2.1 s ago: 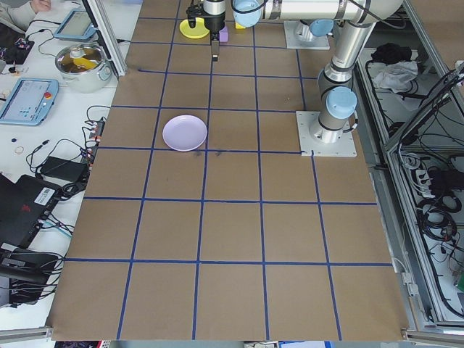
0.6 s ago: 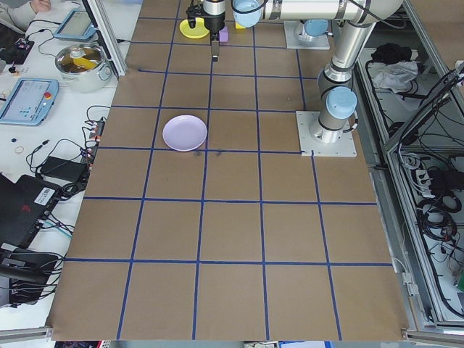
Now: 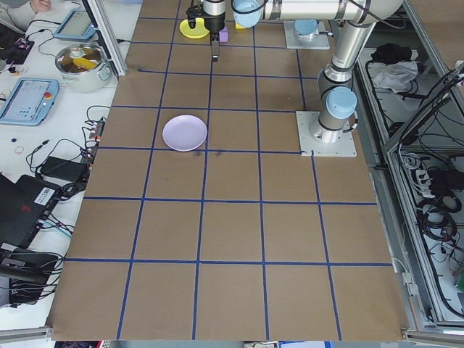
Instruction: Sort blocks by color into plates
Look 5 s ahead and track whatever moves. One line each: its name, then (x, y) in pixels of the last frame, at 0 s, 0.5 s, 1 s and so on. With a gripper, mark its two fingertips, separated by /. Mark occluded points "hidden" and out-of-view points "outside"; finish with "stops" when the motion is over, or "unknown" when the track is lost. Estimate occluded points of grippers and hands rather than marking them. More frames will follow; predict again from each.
yellow block: (240, 23) (240, 23) (239, 23) hidden hidden (198, 24) stops
purple block: (223, 34) (223, 34) (223, 34) (223, 34) (223, 34) (223, 34) (223, 34) (223, 34) (223, 35) (224, 49) (226, 63)
right gripper: (240, 24)/(240, 18) (240, 24)/(240, 19) (235, 22)/(235, 17) (220, 15)/(220, 10) (209, 14)/(209, 9) (201, 16)/(201, 11) (208, 23)/(207, 17) (216, 30)/(215, 24) (224, 37)/(223, 31) (226, 51)/(225, 44) (228, 65)/(227, 58)

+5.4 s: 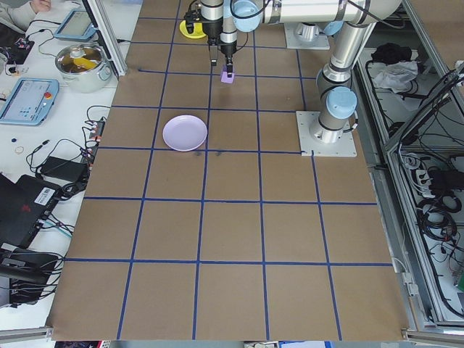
purple block: (228, 75) (225, 79) (223, 81) (223, 81) (223, 81) (223, 81) (223, 81) (223, 81) (222, 80) (216, 83) (207, 89)
left gripper: (214, 66)/(214, 59) (213, 69)/(214, 62) (215, 72)/(216, 65) (221, 71)/(222, 65) (226, 71)/(228, 65) (230, 73)/(231, 67) (229, 79)/(231, 74) (226, 80)/(226, 74) (223, 80)/(222, 75) (215, 83)/(215, 77) (206, 88)/(206, 81)
right gripper: (229, 77)/(228, 70) (224, 63)/(223, 56) (220, 53)/(220, 46) (221, 49)/(221, 43) (221, 46)/(221, 40) (222, 46)/(222, 40) (222, 53)/(222, 47) (221, 55)/(221, 49) (219, 58)/(219, 52) (215, 52)/(215, 46) (209, 47)/(209, 41)

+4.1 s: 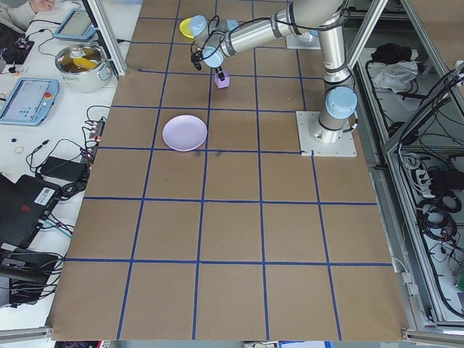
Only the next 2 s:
purple block: (222, 80) (214, 84) (204, 93) (189, 116) (179, 127)
left gripper: (223, 80)/(221, 75) (214, 83)/(213, 77) (203, 93)/(203, 86) (187, 116)/(188, 109) (183, 123)/(180, 115)
right gripper: (219, 58)/(219, 52) (214, 50)/(214, 44) (205, 53)/(205, 47) (189, 80)/(189, 73) (186, 101)/(186, 94)

